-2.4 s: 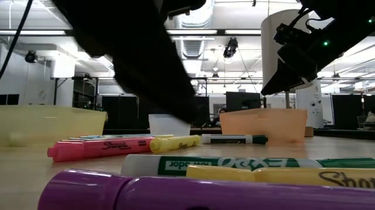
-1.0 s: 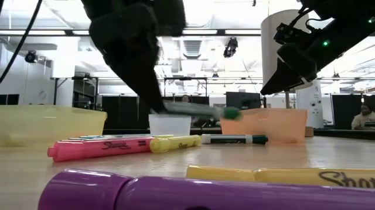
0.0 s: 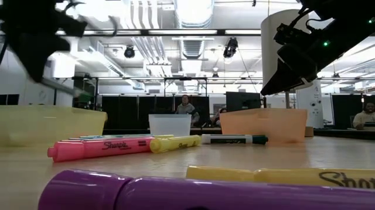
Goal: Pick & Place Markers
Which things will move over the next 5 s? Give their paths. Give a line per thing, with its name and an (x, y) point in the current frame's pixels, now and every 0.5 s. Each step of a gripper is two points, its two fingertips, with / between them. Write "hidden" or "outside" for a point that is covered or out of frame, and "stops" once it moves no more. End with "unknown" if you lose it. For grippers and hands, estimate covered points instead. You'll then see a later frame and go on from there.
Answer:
green Expo marker: (59, 86) (34, 110) (34, 109) hidden hidden hidden hidden hidden hidden hidden hidden
dark green Expo marker: (234, 139) (234, 139) (234, 139) (234, 139) (234, 139) (234, 139) (234, 139) (234, 139) (234, 139) (200, 114) (149, 77)
robot's left gripper: (39, 74)/(42, 76) (25, 101)/(27, 104) (25, 99)/(28, 102) (28, 94)/(33, 99) (77, 71)/(81, 73) (162, 58)/(165, 54) (199, 79)/(202, 77) (215, 124)/(218, 127) (216, 137)/(217, 138) (186, 109)/(187, 110) (137, 67)/(138, 67)

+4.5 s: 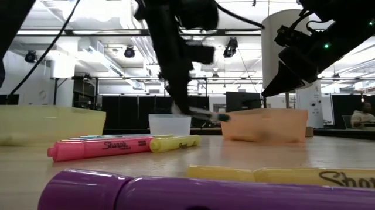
dark green Expo marker: (200, 114) (149, 77) (99, 87) hidden hidden hidden hidden hidden hidden hidden hidden
robot's left gripper: (186, 109)/(187, 110) (137, 67)/(138, 67) (85, 82)/(86, 82) (60, 108)/(62, 109) (61, 96)/(66, 97) (97, 57)/(98, 56) outside outside (52, 1)/(52, 1) (57, 27)/(57, 27) (60, 34)/(60, 34)
robot's right gripper: (263, 97)/(268, 96) (263, 97)/(268, 96) (263, 97)/(268, 96) (263, 97)/(268, 96) (263, 97)/(267, 96) (263, 97)/(268, 96) (263, 97)/(268, 96) (262, 95)/(266, 95) (260, 95)/(266, 95) (256, 91)/(262, 92) (255, 91)/(260, 92)

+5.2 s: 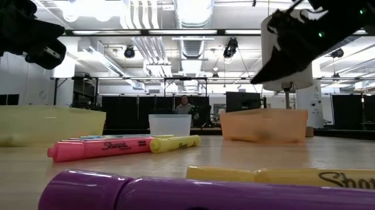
purple highlighter: (211, 195) (211, 195) (211, 195) (211, 195) (211, 195) (223, 194) (255, 191) (279, 180) (297, 162) (262, 151) (241, 147)
orange highlighter: (287, 178) (287, 178) (287, 178) (287, 178) (287, 178) (287, 175) (287, 169) (284, 157) (268, 148) (258, 143) (254, 141)
robot's right gripper: (251, 84)/(253, 84) (258, 3)/(243, 27) outside outside (21, 43)/(99, 108) (80, 161)/(129, 158) outside/(151, 193) (155, 206)/(156, 199) (169, 145)/(169, 145) (258, 114)/(248, 112) (240, 158)/(226, 143)

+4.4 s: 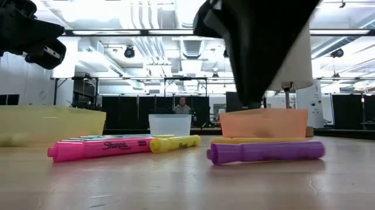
purple highlighter: (266, 152) (245, 148) (225, 144) (224, 143) (226, 143) (227, 143) (233, 142) (199, 74) (171, 59) (168, 73) (169, 98)
orange highlighter: (259, 143) (254, 141) (250, 139) stops
robot's right gripper: (254, 101)/(250, 101) (244, 151)/(229, 136) (230, 158)/(220, 147) (188, 113)/(184, 107) (209, 124)/(203, 120) (229, 150)/(223, 145) (229, 145)/(227, 144) (193, 77)/(193, 76) (167, 60)/(168, 60) (162, 70)/(164, 70) (167, 102)/(169, 102)

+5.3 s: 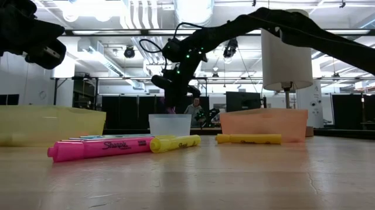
yellow highlighter: (175, 143) (175, 143) (175, 143) (175, 143) (175, 143) (172, 141) (167, 138) (158, 112) (150, 77) (157, 83) (164, 98)
pink highlighter: (101, 148) (101, 148) (101, 148) (101, 148) (101, 148) (96, 147) (89, 146) (82, 145) (78, 144) (80, 144) (81, 144)
robot's right gripper: (165, 108)/(168, 109) (166, 109)/(172, 110) (166, 112)/(170, 112) (160, 107)/(161, 106) (161, 104)/(159, 103) (192, 138)/(185, 136) (199, 157)/(196, 155) (172, 115)/(170, 115) (165, 79)/(165, 78) (164, 88)/(165, 87) (174, 110)/(175, 109)

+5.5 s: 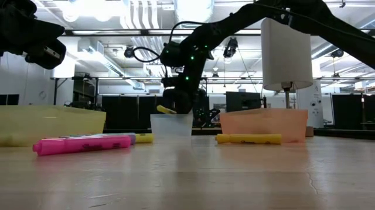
orange highlighter: (248, 139) (248, 139) (248, 139) (248, 139) (248, 139) (248, 139) (243, 135) (225, 124) (202, 109) (180, 95) (171, 103)
yellow highlighter: (172, 113) hidden (173, 135) stops
robot's right gripper: (179, 120)/(181, 119) (176, 119)/(180, 117) (178, 103)/(181, 102) (177, 76)/(179, 76) (208, 100)/(207, 99) (230, 136)/(229, 134) (233, 144)/(233, 142) (196, 110)/(196, 111) (158, 57)/(159, 58) (163, 76)/(164, 76) (165, 97)/(167, 98)

